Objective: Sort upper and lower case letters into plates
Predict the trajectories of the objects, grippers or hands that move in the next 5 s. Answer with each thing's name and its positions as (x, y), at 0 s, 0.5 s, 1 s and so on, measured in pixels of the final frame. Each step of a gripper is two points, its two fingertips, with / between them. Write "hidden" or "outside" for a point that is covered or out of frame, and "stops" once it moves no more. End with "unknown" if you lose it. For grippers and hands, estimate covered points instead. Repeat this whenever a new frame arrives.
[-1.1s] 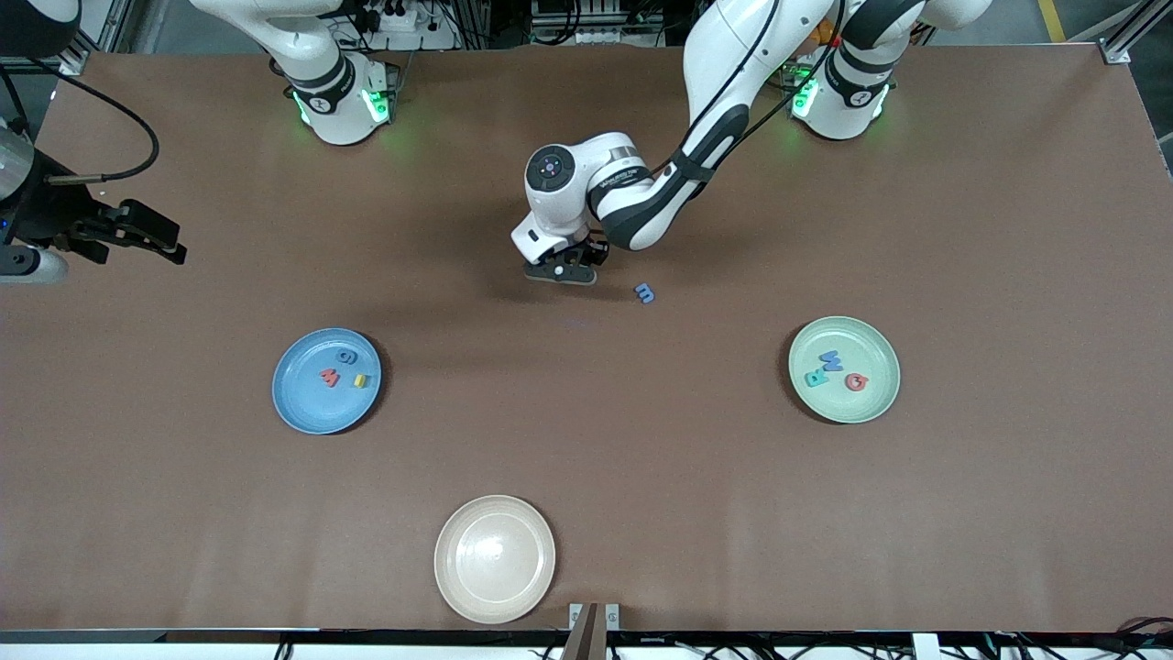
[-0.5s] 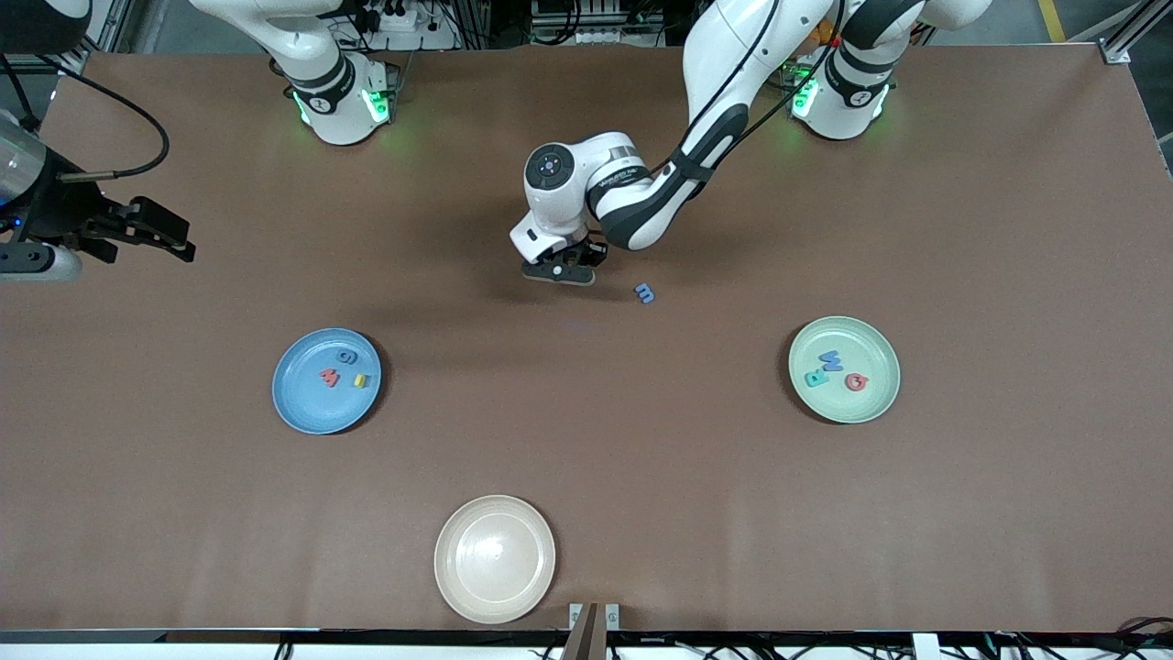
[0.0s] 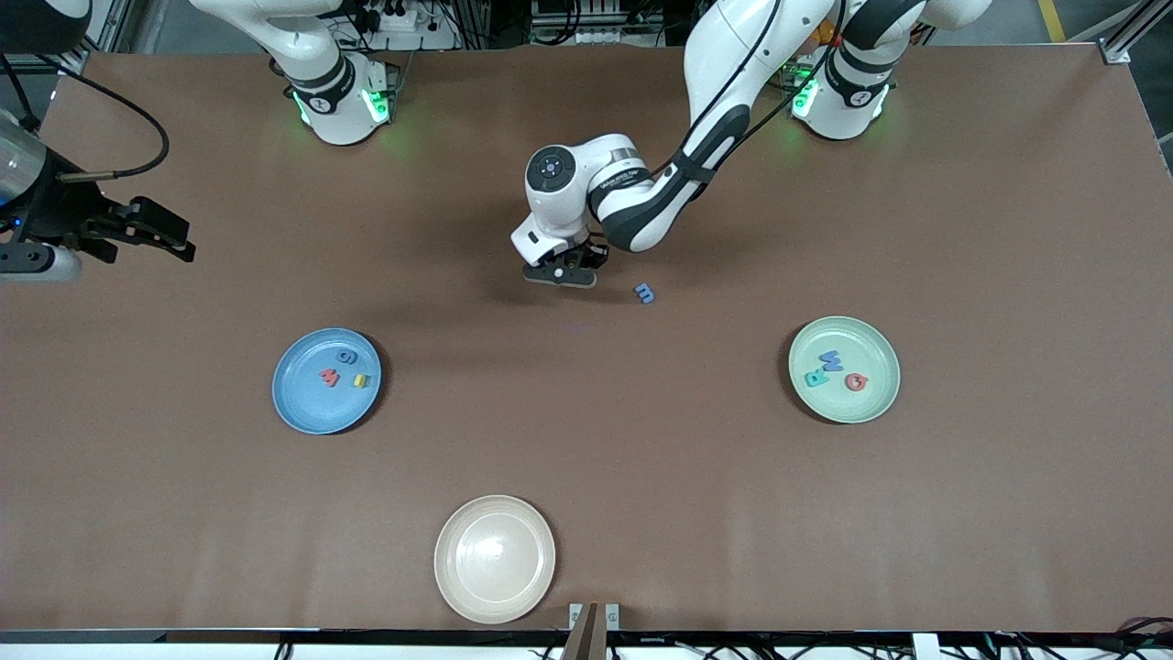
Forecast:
yellow letter H: hidden hidden hidden (845, 389) hidden hidden (849, 344) stops
robot's left gripper: (567, 267)/(583, 269) (572, 281)/(588, 282) (677, 366)/(696, 366) (832, 398)/(851, 397) (828, 362)/(846, 360) (843, 343)/(861, 341) (846, 337)/(869, 335) (864, 368)/(915, 361) (917, 400)/(971, 388) (980, 383)/(1038, 364) (1015, 329)/(1082, 310)
robot's right gripper: (119, 256)/(190, 255) (127, 257)/(198, 255) (191, 258)/(261, 257) (386, 276)/(451, 270) (547, 292)/(601, 283) (603, 285)/(650, 275) (627, 299)/(665, 287) (633, 298)/(668, 286) (633, 298)/(664, 287) (639, 298)/(659, 291) (641, 303)/(654, 299)

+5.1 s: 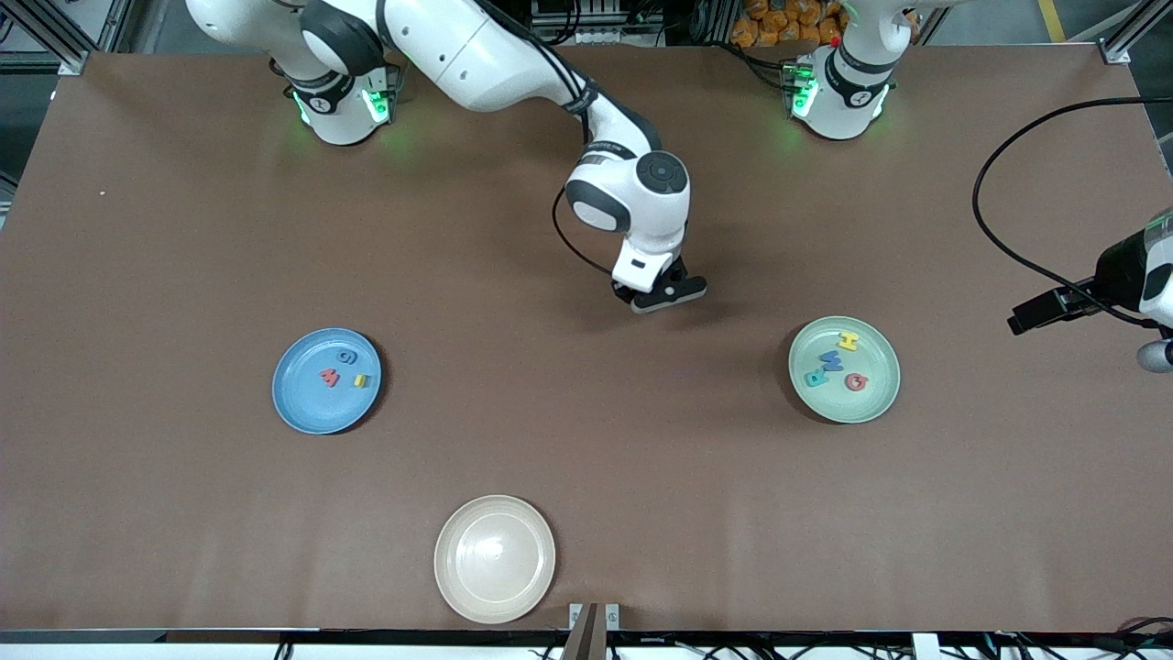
blue letter m: hidden hidden hidden hidden (343, 361) (363, 372) stops
robot's left gripper: (1014, 329)/(1081, 310) (1011, 301)/(1078, 285) (1001, 288)/(1071, 276) (1029, 290)/(1097, 274) (1037, 290)/(1104, 273) (1038, 290)/(1105, 273) (1036, 291)/(1102, 274) (1027, 293)/(1091, 276) stops
robot's right gripper: (639, 307)/(652, 303) (574, 337)/(590, 335) (399, 310)/(416, 312) (303, 337)/(319, 339) (313, 358)/(329, 359) (278, 358)/(327, 360) (210, 340)/(267, 345) (153, 311)/(216, 316) (110, 276)/(180, 280) (115, 259)/(185, 260) (123, 250)/(193, 250)

